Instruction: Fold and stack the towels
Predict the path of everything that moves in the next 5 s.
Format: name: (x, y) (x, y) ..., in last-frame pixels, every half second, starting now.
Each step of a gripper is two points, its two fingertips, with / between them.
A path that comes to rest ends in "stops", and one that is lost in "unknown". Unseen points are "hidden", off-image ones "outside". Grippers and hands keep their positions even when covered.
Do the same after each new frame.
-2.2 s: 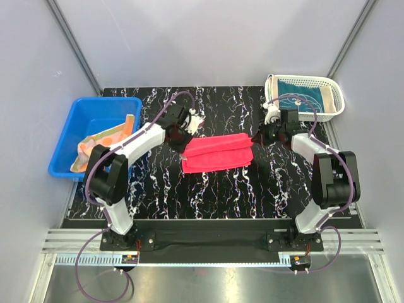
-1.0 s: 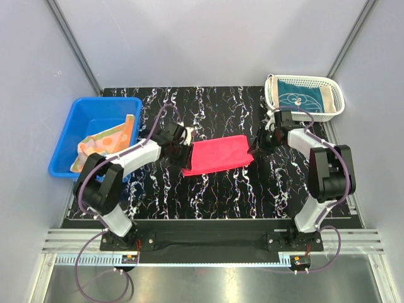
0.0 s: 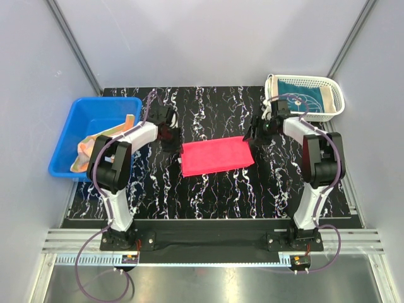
red towel: (217, 156) (217, 156) (217, 156) (212, 157) (215, 152) (229, 123) (264, 100) (287, 93) (296, 95) (300, 95) (300, 95)
robot's left gripper: (176, 152)/(183, 151) (167, 131)/(175, 130) (157, 139)/(166, 140) (158, 138)/(167, 138) (176, 154)/(183, 152) (179, 149)/(186, 148) (179, 151)/(186, 150) (178, 151)/(186, 149) (177, 150)/(186, 148) (174, 145)/(183, 144) (122, 117)/(135, 112)
robot's right gripper: (244, 140)/(253, 144) (240, 147)/(250, 149) (241, 148)/(248, 150) (237, 153)/(240, 154) (239, 142)/(239, 142) (248, 104)/(248, 104) (289, 92)/(289, 92) (318, 87)/(318, 87) (321, 84)/(328, 86) (314, 85)/(331, 92) (229, 86)/(247, 87)

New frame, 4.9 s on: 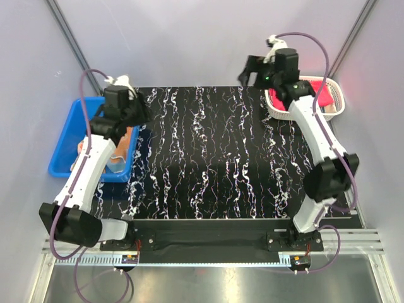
orange polka-dot towel: (105, 146) (105, 146) (106, 146) (115, 137) (166, 117) (218, 192) (218, 192) (218, 192) (219, 191) (219, 187) (220, 155)
robot's left gripper: (140, 117)/(152, 113) (101, 143)/(111, 135) (108, 158)/(115, 154) (108, 129)/(108, 129) (169, 104)/(169, 104) (195, 180)/(203, 180) (190, 165)/(199, 164) (191, 161)/(200, 160) (211, 161)/(219, 159) (216, 160)/(224, 158) (182, 133)/(192, 131)
robot's right gripper: (241, 78)/(260, 80) (228, 113)/(243, 116) (225, 114)/(240, 116) (235, 106)/(250, 111) (244, 106)/(261, 110) (248, 129)/(264, 134) (233, 159)/(240, 161) (225, 164)/(226, 165) (231, 160)/(231, 160) (230, 153)/(230, 153) (225, 114)/(225, 114)

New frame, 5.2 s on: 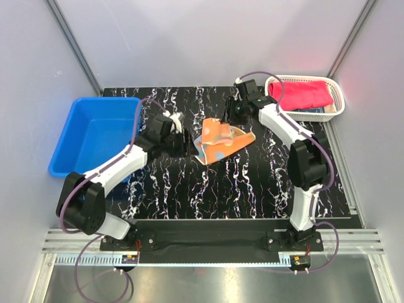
orange polka-dot towel: (221, 141) (221, 141) (221, 141) (221, 141) (222, 140) (222, 140) (221, 140) (222, 137) (224, 133) (225, 131) (230, 142)
robot's left gripper: (188, 154)/(198, 153) (199, 154)/(209, 153) (199, 147)/(208, 146) (197, 149)/(206, 148) (200, 148)/(206, 147) (200, 148)/(207, 147) (200, 147)/(205, 146) (200, 149)/(205, 148) (204, 147)/(204, 147) (205, 116)/(205, 116) (198, 125)/(198, 125)
robot's right gripper: (222, 123)/(231, 124) (254, 122)/(263, 124) (249, 132)/(253, 133) (249, 133)/(254, 134) (251, 133)/(251, 133) (250, 135)/(250, 135) (249, 135)/(249, 135) (249, 136)/(249, 136) (250, 136)/(250, 136) (267, 106)/(267, 106) (298, 106)/(298, 106)

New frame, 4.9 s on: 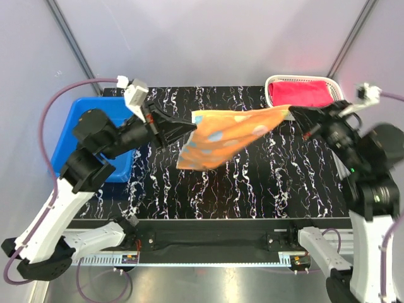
orange polka-dot towel: (224, 135) (245, 161) (233, 158) (225, 156) (224, 166) (223, 178) (222, 179) (222, 179) (214, 174) stops
robot's left gripper: (197, 123)/(197, 123) (198, 106)/(198, 106) (197, 109)/(197, 109) (194, 114)/(194, 114) (199, 146)/(199, 146) (194, 178)/(198, 178) (193, 168)/(199, 167) (192, 184)/(197, 183) (179, 171)/(184, 170) (184, 181)/(189, 180) (186, 184)/(192, 183)
robot's right gripper: (291, 105)/(291, 105) (285, 84)/(285, 84) (248, 104)/(248, 104) (249, 101)/(249, 101) (257, 141)/(257, 141) (254, 184)/(254, 184) (249, 183)/(254, 185) (250, 188)/(254, 190) (245, 175)/(248, 177) (246, 187)/(250, 190) (241, 190)/(245, 193)

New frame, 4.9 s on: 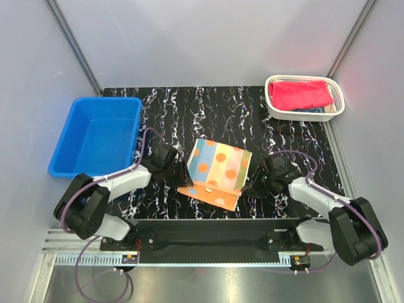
orange polka-dot towel: (215, 174) (215, 174) (219, 175) (219, 175) (220, 175) (219, 175) (218, 176) (217, 178) (217, 180) stops
robot's left gripper: (187, 185)/(193, 184) (185, 182)/(191, 181) (185, 181)/(191, 180) (189, 181)/(193, 180) (191, 179)/(191, 179) (191, 167)/(191, 167) (184, 178)/(184, 178) (182, 192)/(182, 192) (184, 186)/(184, 186) (179, 195)/(183, 195) (189, 185)/(193, 184)
robot's right gripper: (242, 190)/(246, 193) (238, 193)/(240, 193) (245, 193)/(245, 193) (245, 193)/(245, 193) (245, 191)/(245, 191) (243, 180)/(243, 180) (240, 191)/(240, 191) (239, 204)/(239, 204) (239, 200)/(239, 200) (238, 210)/(241, 212) (238, 198)/(241, 199)

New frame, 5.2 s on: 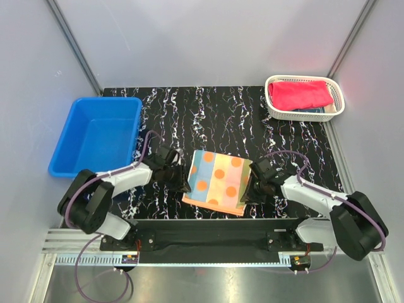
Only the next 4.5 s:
orange polka-dot towel: (218, 182) (218, 182) (218, 178) (218, 174) (218, 174) (218, 174) (219, 172) (221, 166) (224, 160) (226, 163)
robot's left gripper: (187, 191)/(190, 190) (200, 153)/(205, 152) (193, 155)/(198, 154) (183, 139)/(191, 139) (185, 147)/(192, 148) (185, 147)/(190, 148) (188, 149)/(188, 149) (188, 146)/(188, 146) (193, 139)/(193, 139) (195, 151)/(195, 151)
robot's right gripper: (242, 200)/(245, 202) (244, 168)/(247, 169) (242, 157)/(245, 157) (239, 140)/(247, 138) (240, 147)/(244, 146) (240, 148)/(242, 147) (242, 146)/(242, 146) (243, 136)/(243, 136) (247, 130)/(247, 130) (253, 140)/(253, 140)

